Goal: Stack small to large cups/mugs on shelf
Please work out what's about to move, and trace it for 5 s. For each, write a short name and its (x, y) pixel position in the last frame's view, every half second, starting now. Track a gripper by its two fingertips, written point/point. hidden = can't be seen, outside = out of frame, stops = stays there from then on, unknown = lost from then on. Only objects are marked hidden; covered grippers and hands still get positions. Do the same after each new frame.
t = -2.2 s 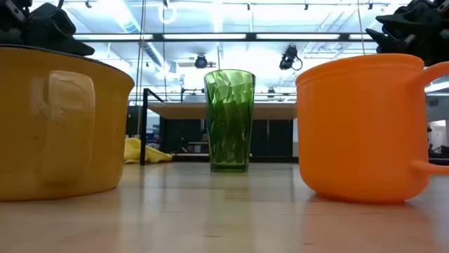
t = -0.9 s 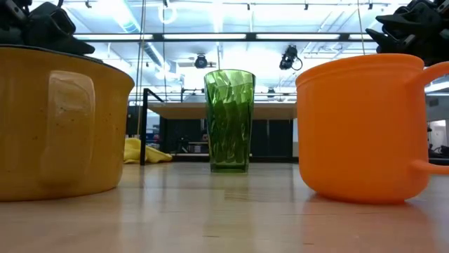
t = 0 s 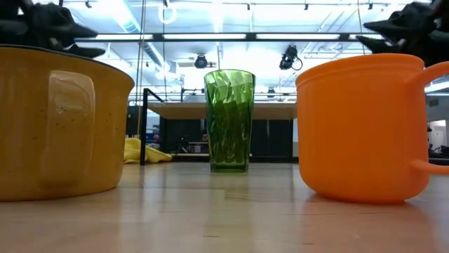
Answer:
robot's left gripper: (103, 52)/(96, 36) (108, 21)/(101, 4) (110, 21)/(103, 5) (108, 3)/outside outside outside outside (170, 22)/(172, 14) (194, 48)/(197, 42) (211, 73)/(214, 69) (219, 87)/(223, 83)
robot's right gripper: (359, 31)/(353, 40) (340, 48)/(339, 57) outside/(355, 8) outside outside outside (343, 11)/(344, 20) (348, 6)/(350, 17) (353, 24)/(358, 34) (361, 28)/(366, 39) (361, 25)/(365, 36)

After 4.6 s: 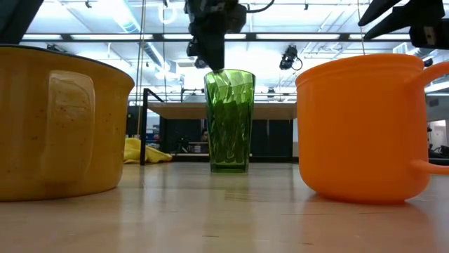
green textured tumbler: (229, 120) (228, 120) (228, 119) (231, 119) (233, 119) (233, 119) (233, 119) (233, 118) (225, 117) (220, 80) (221, 56)
robot's left gripper: (218, 74)/(221, 69) (220, 87)/(223, 84) (217, 88)/(221, 85) (219, 85)/(223, 81) (221, 75)/(224, 71) (218, 81)/(221, 77) (220, 97)/(224, 95) (223, 95)/(223, 94) (222, 94)/(222, 94) (214, 59)/(214, 58) (210, 42)/(210, 42)

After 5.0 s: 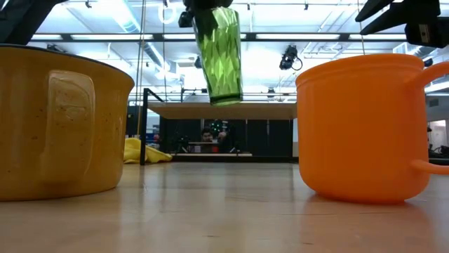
green textured tumbler: (221, 56) (207, 57) (195, 62) (192, 71) (192, 75) (193, 73) (193, 73) (191, 68) (177, 67) (178, 71) (186, 73)
robot's left gripper: (210, 42)/(210, 42) (197, 36)/(197, 35) (181, 48)/(181, 48) (181, 59)/(181, 58) (180, 61)/(180, 61) (180, 59)/(180, 58) (180, 58)/(180, 58) (179, 56)/(179, 56) (154, 58)/(155, 58) (167, 60)/(167, 60) (174, 58)/(175, 58)
robot's right gripper: (359, 23)/(363, 34) (358, 23)/(362, 34) (353, 27)/(357, 37) (346, 30)/(351, 40) (347, 30)/(351, 40) (347, 30)/(351, 40) (347, 30)/(351, 40) (348, 30)/(351, 40) (348, 30)/(351, 40) (347, 28)/(351, 38) (346, 26)/(350, 36)

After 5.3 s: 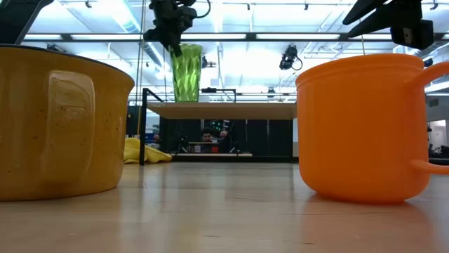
robot's left gripper: (175, 58)/(177, 56) (174, 58)/(177, 57) (172, 59)/(176, 57) (173, 59)/(180, 55) (161, 41)/(168, 36) outside outside outside outside (106, 14)/(108, 8) (31, 46)/(36, 36)
robot's right gripper: (346, 26)/(350, 36) (346, 26)/(350, 36) (346, 25)/(349, 36) (346, 25)/(349, 36) (345, 25)/(349, 36) (353, 16)/(357, 28) outside outside outside outside outside

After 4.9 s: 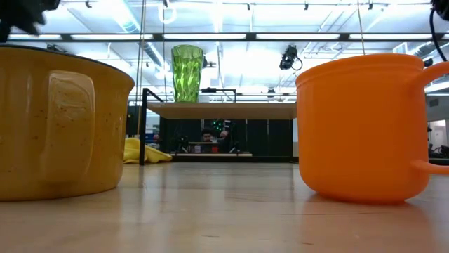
mustard yellow speckled mug: (56, 123) (56, 123) (56, 123) (125, 126) (150, 127) (176, 128) (186, 129) (221, 133) (246, 136) (253, 136) (250, 137)
robot's left gripper: (36, 37)/(41, 26) outside outside (51, 112)/(57, 107) (140, 99)/(143, 95) (90, 99)/(93, 95) (104, 107)/(106, 104) (175, 121)/(176, 120) (203, 125)/(203, 125) (199, 116)/(200, 115) (200, 114)/(201, 113)
robot's right gripper: outside outside/(425, 9) (331, 27)/(333, 39) (321, 37)/(324, 48) (326, 59)/(329, 70) (326, 42)/(328, 56) (317, 54)/(319, 66) (312, 57)/(314, 69) (297, 69)/(299, 78) (323, 73)/(327, 83) (307, 116)/(313, 123)

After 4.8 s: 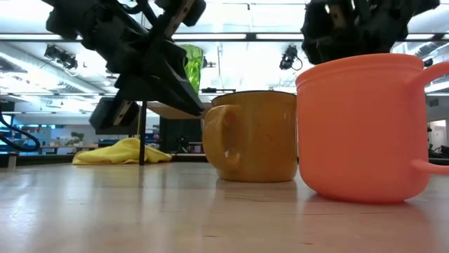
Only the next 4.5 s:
robot's left gripper: (196, 114)/(198, 111) (221, 116)/(222, 113) (255, 106)/(256, 105) (233, 131)/(235, 129) (238, 134)/(240, 132) (240, 135)/(242, 133) (226, 111)/(226, 110) (202, 105)/(204, 103) (168, 97)/(170, 95) (167, 101)/(167, 101)
robot's right gripper: (318, 107)/(323, 114) (291, 113)/(297, 120) (293, 116)/(298, 123) (296, 96)/(301, 104) (293, 98)/(298, 106) (290, 100)/(295, 107) (311, 67)/(316, 76) outside/(308, 5) (294, 6)/(298, 13) (288, 70)/(293, 76)

